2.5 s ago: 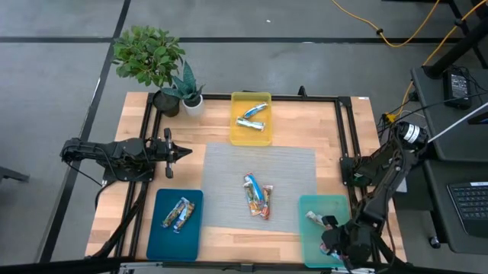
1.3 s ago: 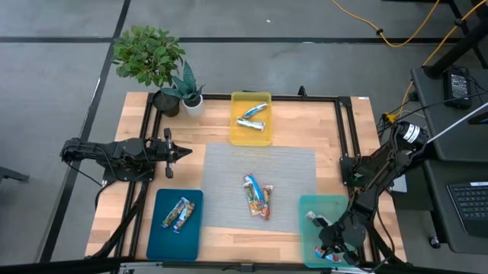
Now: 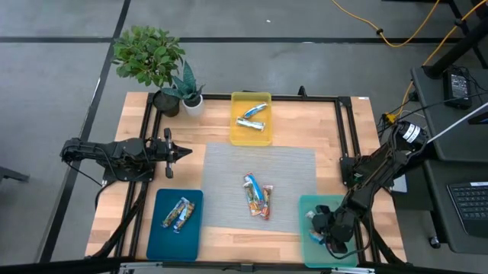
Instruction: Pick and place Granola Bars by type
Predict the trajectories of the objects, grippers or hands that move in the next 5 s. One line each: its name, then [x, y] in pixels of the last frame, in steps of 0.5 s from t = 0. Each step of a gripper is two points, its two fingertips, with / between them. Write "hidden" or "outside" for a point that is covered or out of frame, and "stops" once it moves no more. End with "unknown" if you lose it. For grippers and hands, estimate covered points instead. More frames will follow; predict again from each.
robot's right gripper: [319, 244]/[317, 236] [326, 231]/[323, 220] [311, 220]/[308, 207] [281, 209]/[279, 195] [275, 203]/[273, 190] [279, 205]/[274, 193] [277, 203]/[271, 193] [275, 203]/[264, 192] [272, 204]/[261, 196] [272, 206]/[264, 200] [269, 204]/[266, 202]

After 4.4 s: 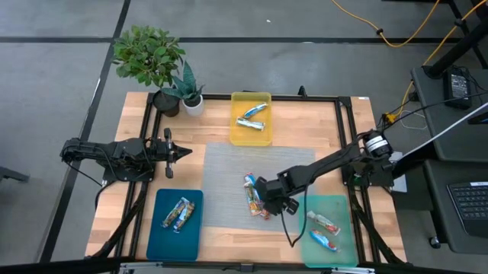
red-wrapped granola bar: [266, 202] [265, 202] [260, 200] [254, 193] [271, 197] [298, 197] [318, 189] [328, 195] [329, 201] [325, 206] [324, 207]
robot's right gripper: [272, 206]/[263, 200] [270, 205]/[265, 201] [263, 200]/[262, 199] [254, 189]/[253, 188] [279, 197]/[278, 196] [300, 201]/[300, 201] [322, 188]/[322, 188] [333, 200]/[333, 199] [334, 199]/[334, 198] [328, 208]/[329, 207] [328, 210]/[329, 208]

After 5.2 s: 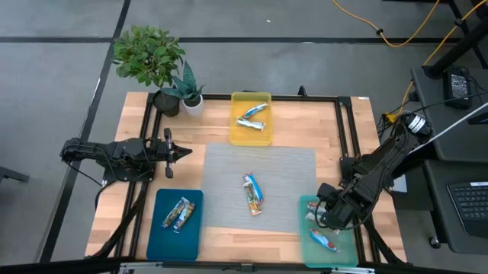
orange-brown granola bar: [252, 199] [252, 199] [252, 199] [252, 199] [252, 199] [252, 199] [252, 199] [252, 199] [250, 199] [246, 195] [239, 190]
robot's right gripper: [327, 209]/[328, 207] [323, 211]/[324, 209] [297, 197]/[297, 195] [270, 189]/[266, 177] [254, 198]/[244, 187] [255, 199]/[244, 191] [254, 198]/[244, 192] [253, 196]/[244, 189] [250, 197]/[243, 191] [249, 193]/[247, 192] [241, 187]/[239, 184]

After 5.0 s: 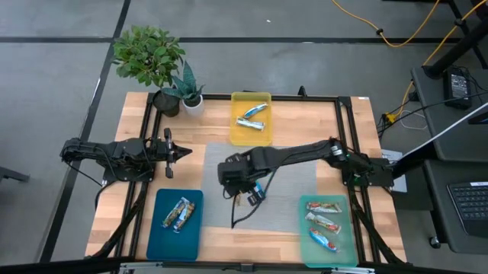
orange-brown granola bar: [239, 190] [245, 165] [252, 140] [255, 116] [258, 97] [257, 103] [253, 117] [251, 125] [249, 132] stops
robot's right gripper: [241, 187]/[239, 184] [245, 180]/[245, 177] [259, 150]/[259, 147] [266, 116]/[266, 114] [268, 91]/[269, 89] [258, 103]/[259, 101] [252, 113]/[252, 111] [249, 124]/[250, 122] [251, 126]/[252, 124] [252, 128]/[254, 123] [253, 123]/[256, 116]

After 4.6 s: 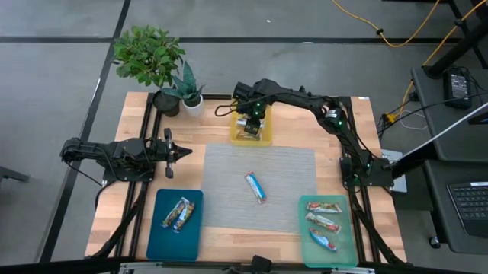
blue and white granola bar: [255, 187] [255, 187] [255, 187] [255, 187] [255, 187] [255, 187] [255, 187] [255, 187] [256, 187] [257, 185] [258, 177]
robot's right gripper: [252, 128]/[255, 122] [254, 126]/[256, 119] [273, 153]/[274, 145] [278, 175]/[280, 167] [264, 180]/[268, 173] [254, 182]/[259, 171] [251, 182]/[262, 170] [249, 188]/[259, 176] [251, 185]/[258, 177] [254, 182]/[255, 181] [252, 168]/[253, 167]

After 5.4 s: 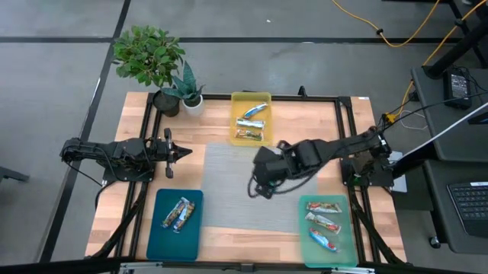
robot's right gripper: [263, 171]/[263, 171] [301, 213]/[301, 212] [319, 228]/[319, 227] [314, 233]/[315, 233] [301, 233]/[308, 227] [259, 164]/[259, 164] [276, 133]/[276, 133] [320, 150]/[320, 150] [322, 156]/[322, 156] [312, 161]/[312, 161] [306, 157]/[306, 157]

